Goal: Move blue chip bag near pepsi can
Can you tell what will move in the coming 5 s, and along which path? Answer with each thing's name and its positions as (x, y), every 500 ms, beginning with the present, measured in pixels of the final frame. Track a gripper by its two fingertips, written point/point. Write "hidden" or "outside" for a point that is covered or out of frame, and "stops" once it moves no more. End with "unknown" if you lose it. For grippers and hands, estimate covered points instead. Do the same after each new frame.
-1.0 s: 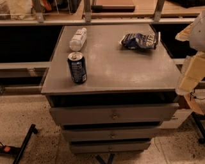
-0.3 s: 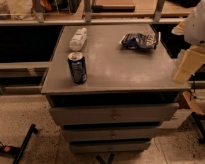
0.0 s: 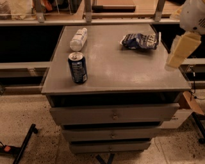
robot gripper: (169, 69)/(171, 17) (166, 46)/(171, 4) (164, 38)/(170, 0) (161, 41)/(169, 5) (157, 47)/(167, 15) (155, 53)/(165, 23) (151, 58)/(164, 29) (149, 59)/(163, 30) (147, 57)/(161, 31) (149, 51)/(155, 38) (150, 47)/(151, 44)

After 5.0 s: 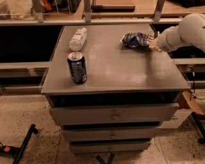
blue chip bag: (140, 40) (140, 40) (139, 40) (137, 41) (132, 44) (126, 48) (120, 54) (114, 59) (109, 64) (106, 66) (104, 67)
blue pepsi can: (77, 68) (77, 68) (77, 68) (77, 68) (77, 68) (77, 68) (77, 68) (77, 68) (77, 68) (74, 69) (73, 69)
robot gripper: (150, 47)/(151, 44) (149, 47)/(151, 44) (149, 46)/(151, 44) (147, 46)/(148, 43) (143, 49)/(144, 46) (139, 53)/(140, 50) (136, 57)/(137, 54) (131, 63)/(132, 60) (126, 68)/(127, 65) (123, 70)/(124, 67) (122, 70)/(123, 67)

